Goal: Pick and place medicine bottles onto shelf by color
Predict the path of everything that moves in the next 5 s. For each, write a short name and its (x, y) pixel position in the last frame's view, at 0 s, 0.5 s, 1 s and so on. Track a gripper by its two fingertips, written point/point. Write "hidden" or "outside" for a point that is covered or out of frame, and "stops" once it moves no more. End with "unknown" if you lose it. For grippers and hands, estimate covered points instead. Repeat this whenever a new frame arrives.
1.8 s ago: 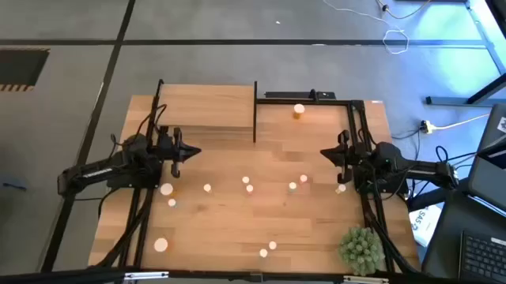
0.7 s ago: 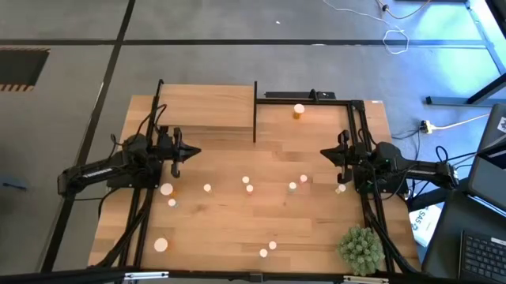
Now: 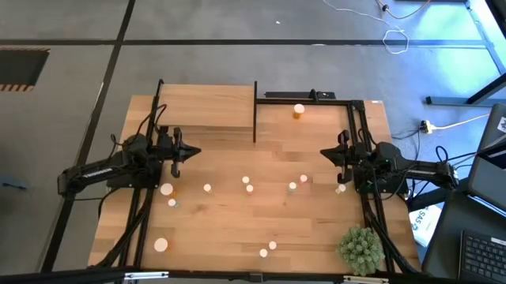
robot's left gripper: (201, 151)/(201, 151) (201, 151)/(201, 151) (188, 142)/(188, 142) (191, 141)/(191, 141) (195, 144)/(195, 144) (195, 146)/(195, 146) (195, 145)/(197, 147) (200, 151)/(201, 155) (199, 166)/(199, 172) (200, 177)/(200, 184) (203, 181)/(203, 188)
robot's right gripper: (320, 152)/(320, 151) (320, 151)/(320, 151) (320, 151)/(320, 151) (321, 151)/(321, 150) (319, 144)/(319, 143) (311, 144)/(311, 143) stops

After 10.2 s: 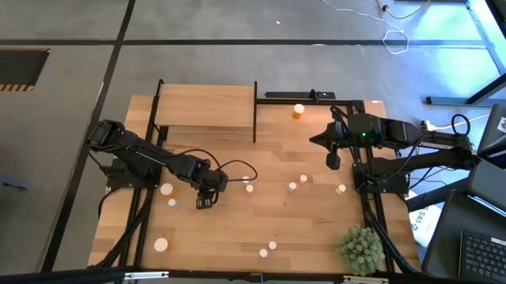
robot's left gripper: (211, 184)/(211, 194) (211, 186)/(211, 192) (211, 187)/(211, 192) (213, 177)/(213, 182) (220, 148)/(222, 153) (204, 109)/(207, 113) (182, 88)/(187, 91) (176, 84)/(181, 86) stops

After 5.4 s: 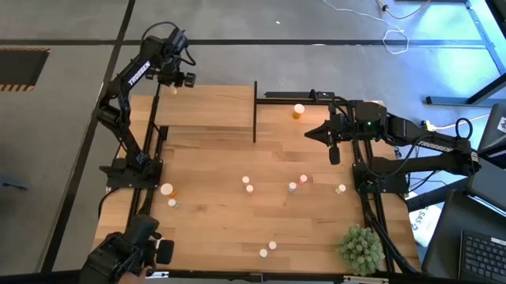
robot's left gripper: (172, 86)/(177, 87) (172, 87)/(177, 89) (171, 87)/(177, 89) (171, 87)/(177, 89) (171, 87)/(176, 88) (170, 87)/(176, 88) (170, 87)/(176, 88) (170, 87)/(176, 88) (168, 85)/(175, 87) (167, 83)/(174, 85) (166, 78)/(174, 80)

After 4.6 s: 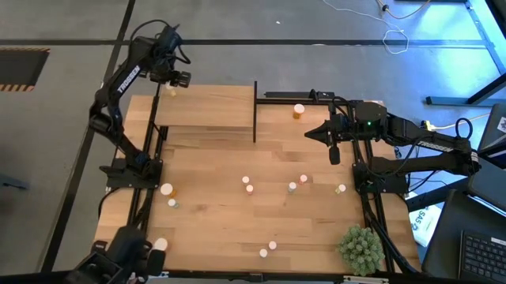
robot's left gripper: (166, 83)/(173, 85) (168, 77)/(176, 79) (185, 92)/(191, 95) (195, 115)/(201, 121) (195, 128)/(200, 135) (192, 131)/(195, 139) stops
robot's right gripper: (304, 136)/(304, 135) (304, 136)/(304, 135) (303, 135)/(303, 135) (305, 137)/(305, 136) (308, 160)/(308, 159) (298, 173)/(298, 170) (298, 185)/(295, 175) (294, 192)/(290, 182) stops

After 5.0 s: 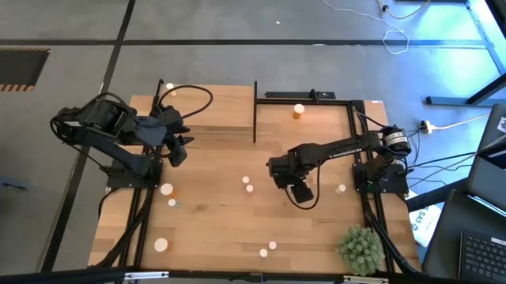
small green bottle with white cap: hidden hidden hidden hidden hidden hidden hidden hidden (256, 141) (247, 136) (245, 135)
robot's left gripper: (191, 131)/(195, 139) (191, 131)/(195, 139) (191, 131)/(195, 139) (191, 131)/(195, 139) (191, 131)/(195, 139) (191, 131)/(195, 139) (191, 131)/(195, 139) (198, 135)/(201, 144) (220, 138)/(222, 147) (231, 128)/(232, 138) (240, 127)/(240, 136)
robot's right gripper: (293, 190)/(290, 181) (293, 191)/(289, 182) (292, 192)/(289, 183) (293, 191)/(290, 183) (293, 189)/(290, 182) (292, 189)/(290, 183) (286, 188)/(284, 181) (272, 160)/(272, 153) (257, 143)/(257, 135) (249, 140)/(249, 131) (245, 138)/(245, 130)

